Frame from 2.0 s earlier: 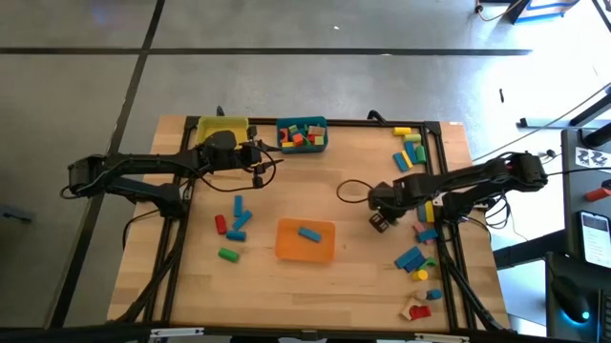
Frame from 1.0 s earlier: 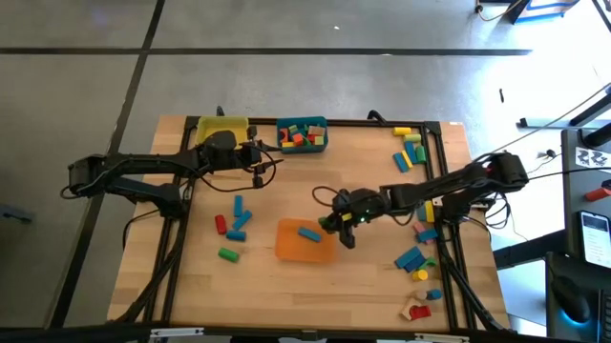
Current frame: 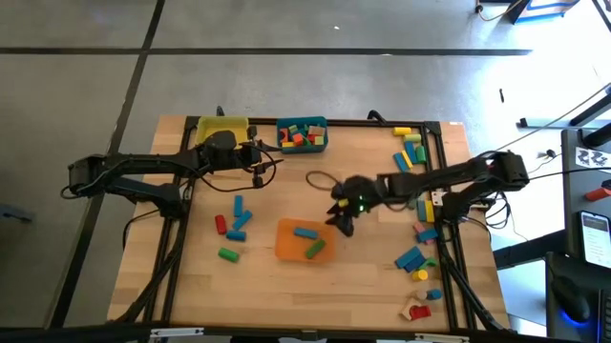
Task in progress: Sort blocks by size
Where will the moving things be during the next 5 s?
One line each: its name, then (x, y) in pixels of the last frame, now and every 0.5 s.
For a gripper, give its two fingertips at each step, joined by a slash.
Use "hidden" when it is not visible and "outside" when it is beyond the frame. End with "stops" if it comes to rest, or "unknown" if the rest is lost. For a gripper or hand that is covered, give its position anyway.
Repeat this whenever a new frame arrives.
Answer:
robot's right gripper: (326, 223)/(328, 214) (373, 187)/(383, 180) (401, 200)/(411, 195) (415, 203)/(416, 203) (410, 204)/(411, 203) (374, 208)/(375, 207) (378, 198)/(380, 197) (382, 200)/(397, 195) (380, 203)/(395, 198) (381, 203)/(389, 199) (376, 204)/(382, 200)

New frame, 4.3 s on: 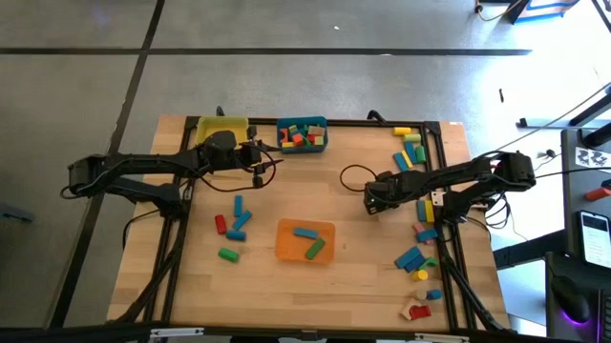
green rectangular block: hidden hidden hidden (332, 207) (319, 223) (318, 231) stops
robot's right gripper: (380, 203)/(392, 199) (381, 204)/(387, 201) (365, 200)/(370, 196) (330, 216)/(333, 209) (319, 234)/(319, 226) (319, 238)/(320, 231) (319, 233)/(322, 220) (344, 189)/(351, 178) (367, 161)/(375, 154) (383, 167)/(391, 161) (390, 165)/(398, 158)

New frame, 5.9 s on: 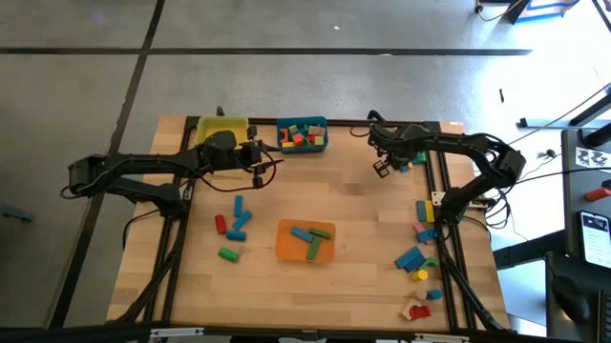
blue rectangular block: (400, 162) (399, 163) (392, 169) (388, 175) (384, 182) (382, 186) hidden (347, 193) (323, 223) (315, 235) (312, 244)
robot's left gripper: (282, 152)/(283, 159) (282, 152)/(283, 159) (282, 152)/(283, 159) (282, 152)/(283, 159) (282, 152)/(283, 159) (282, 152)/(283, 159) (282, 152)/(283, 159) (282, 152)/(283, 159) (282, 152)/(283, 159) (283, 168)/(283, 175) (279, 174)/(279, 181)
robot's right gripper: (399, 163)/(400, 162) (402, 162)/(402, 162) (390, 172)/(390, 172) (380, 184)/(380, 184) (381, 185)/(387, 181) (377, 190)/(385, 184) (375, 188)/(379, 185) (341, 195)/(345, 190) (322, 230)/(322, 224) (319, 238)/(319, 230) (323, 234)/(320, 219)

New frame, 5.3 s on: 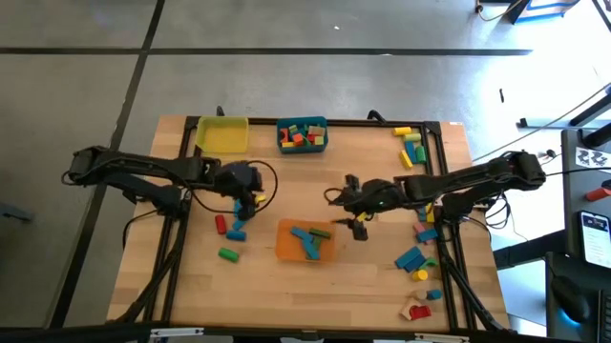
blue rectangular block: (243, 220) (243, 220) hidden hidden hidden hidden (234, 218) (241, 216) hidden (296, 225) (299, 229)
blue rectangular block: (238, 206) hidden hidden hidden hidden hidden (222, 204) (222, 204) (222, 204) hidden hidden
robot's left gripper: (263, 192)/(264, 198) (246, 201)/(248, 207) (245, 209)/(248, 215) (245, 211)/(249, 220) (243, 210)/(247, 218) (241, 212)/(243, 218) (247, 213)/(248, 218) (266, 211)/(266, 216) (292, 215)/(291, 221) (307, 227)/(306, 233) (308, 226)/(307, 232)
robot's right gripper: (330, 220)/(329, 204) (330, 203)/(332, 187) stops

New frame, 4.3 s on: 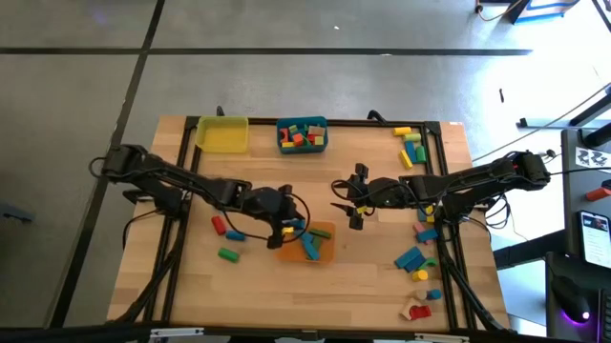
blue rectangular block: (294, 223) (299, 228) (297, 232) (292, 240) (290, 242) stops
robot's left gripper: (304, 222)/(303, 228) (308, 226)/(307, 232) (307, 226)/(306, 233) (308, 223)/(305, 236) (308, 224)/(305, 236) (308, 224)/(305, 236) (298, 218)/(295, 231) (252, 195)/(256, 206) (233, 188)/(240, 197) (222, 190)/(229, 197) (221, 197)/(228, 205)
robot's right gripper: (331, 203)/(333, 188) (331, 203)/(333, 188) (331, 203)/(333, 188) (331, 203)/(333, 188) (331, 203)/(333, 188) (331, 203)/(333, 188) (331, 204)/(333, 188) (331, 203)/(333, 188) (326, 203)/(328, 186) (333, 193)/(336, 175) (334, 193)/(337, 175)

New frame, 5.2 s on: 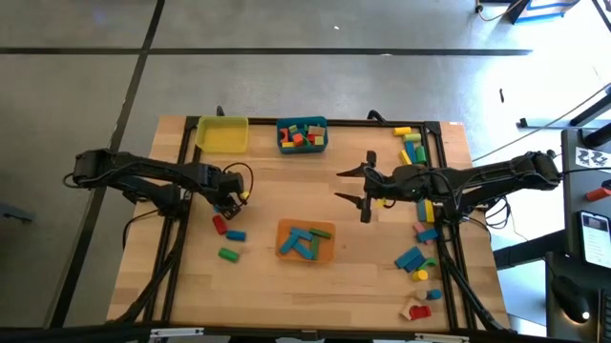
blue rectangular block: (221, 204) hidden (269, 205) (280, 218) (291, 232) (298, 237) (300, 242) stops
robot's left gripper: (223, 198)/(228, 204) (235, 196)/(237, 200) (272, 205)/(273, 210) (287, 219)/(287, 225) (297, 229)/(296, 235) (300, 231)/(298, 239) (286, 224)/(283, 236) (245, 222)/(243, 233) (240, 226)/(239, 238) (239, 228)/(237, 238) (242, 229)/(241, 235)

